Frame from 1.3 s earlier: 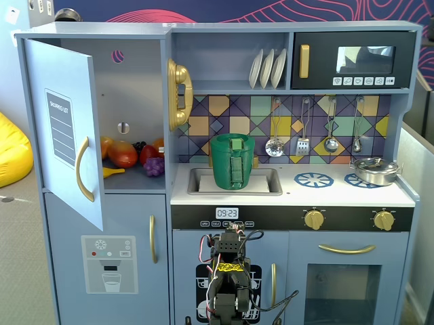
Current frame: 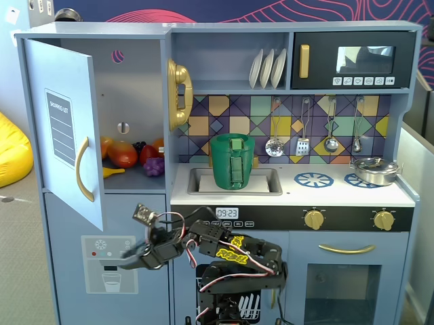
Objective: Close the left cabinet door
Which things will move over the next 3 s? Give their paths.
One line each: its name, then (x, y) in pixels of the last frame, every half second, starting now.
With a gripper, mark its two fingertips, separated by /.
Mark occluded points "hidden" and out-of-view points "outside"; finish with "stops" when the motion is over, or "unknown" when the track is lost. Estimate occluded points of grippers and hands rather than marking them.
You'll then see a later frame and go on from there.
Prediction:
blue cabinet door with shopping list: (66, 127) (66, 127) (71, 126) (81, 124) (87, 120) (92, 116) (96, 114)
black robot gripper: (118, 266)/(121, 257) (69, 262)/(70, 250) (51, 229)/(52, 218) (87, 217)/(89, 206) (142, 226)/(143, 216) (196, 235)/(197, 226) (229, 241)/(229, 232)

